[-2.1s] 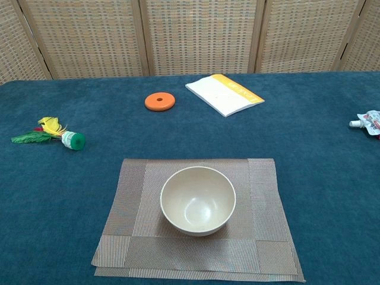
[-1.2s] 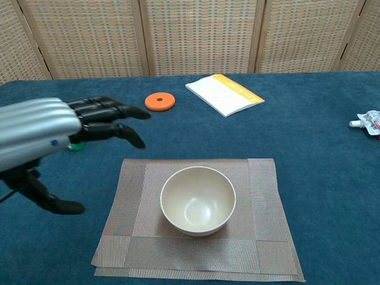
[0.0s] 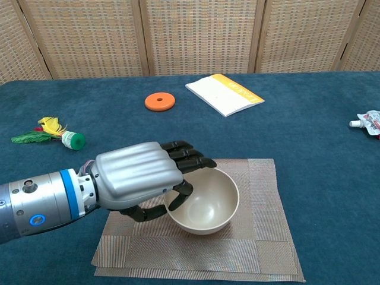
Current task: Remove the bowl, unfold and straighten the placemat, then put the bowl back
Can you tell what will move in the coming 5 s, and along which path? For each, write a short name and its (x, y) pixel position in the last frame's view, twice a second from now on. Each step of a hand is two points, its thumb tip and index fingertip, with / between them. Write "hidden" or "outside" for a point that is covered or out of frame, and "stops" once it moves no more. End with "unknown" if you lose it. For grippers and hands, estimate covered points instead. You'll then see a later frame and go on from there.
beige bowl: (202, 199) (170, 141) (107, 102) (114, 117) (110, 119) stops
left robot hand: (165, 209)/(171, 208) (140, 145)/(145, 141) (85, 106)/(90, 99) (89, 125)/(110, 87) (83, 158)/(112, 117) (72, 223)/(100, 198) (70, 257)/(94, 237) (84, 262)/(105, 244) (100, 261)/(118, 248) (107, 254)/(118, 250) (119, 221)/(123, 221)

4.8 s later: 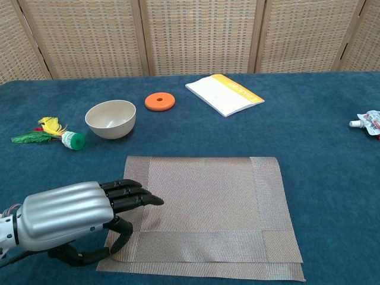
brown woven placemat: (202, 217) (201, 215) (201, 190) (195, 176) (191, 179) (191, 182) (191, 182) (191, 182) (191, 182) (191, 181) (185, 180)
left robot hand: (109, 251)/(113, 252) (135, 176)/(138, 174) (145, 105)/(147, 102) (137, 73)/(140, 67) (115, 59)/(108, 26) outside outside outside outside outside outside
right robot hand: outside outside outside outside outside outside (360, 246)/(281, 180) (331, 253)/(255, 198) (293, 260)/(224, 213) (280, 254)/(213, 207) (258, 221)/(245, 225)

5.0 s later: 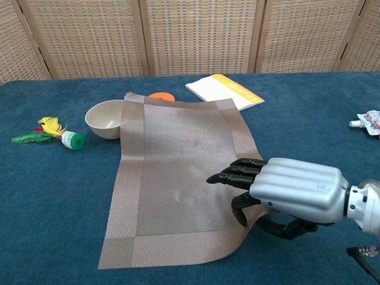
brown woven placemat: (185, 180) (238, 197) (277, 179) (279, 161) (271, 162) (267, 165) (267, 165) (267, 165) (269, 164) (275, 161) (278, 160)
left robot hand: outside outside outside outside outside (68, 160)/(108, 95) (131, 183)/(171, 147) (149, 200)/(189, 170) (160, 205)/(197, 177) (172, 196)/(202, 178) (180, 188)/(199, 183)
right robot hand: (258, 221)/(245, 225) (319, 189)/(311, 195) (350, 134)/(343, 133) (339, 92)/(296, 87) outside outside outside outside outside outside outside

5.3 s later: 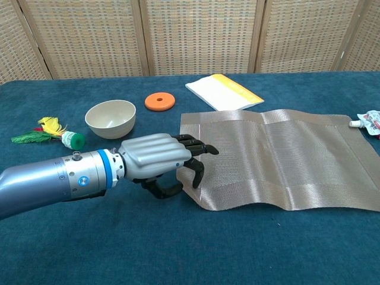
beige bowl: (110, 119) (110, 119) (110, 119) (109, 120) (106, 121) (104, 121) (104, 121) (104, 121) (105, 121) (108, 118) (129, 111)
brown woven placemat: (278, 160) (276, 162) (253, 177) (227, 193) (213, 205) (204, 209) (196, 211) stops
left robot hand: (182, 186)/(195, 187) (184, 183)/(193, 183) (145, 194)/(153, 196) (104, 214)/(110, 218) (82, 234)/(88, 239) (66, 257)/(90, 243) (48, 271)/(101, 223) (44, 188)/(97, 117) (74, 133)/(95, 97) (97, 134)/(101, 121) (114, 130)/(116, 120)

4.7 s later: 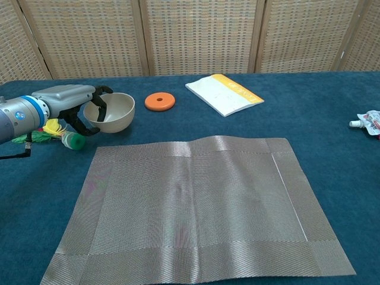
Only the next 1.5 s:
beige bowl: (109, 112) (146, 109) (178, 168) (190, 187)
left robot hand: (99, 130)/(100, 121) (128, 129)/(130, 120) (150, 188)/(154, 181) (158, 216)/(176, 199)

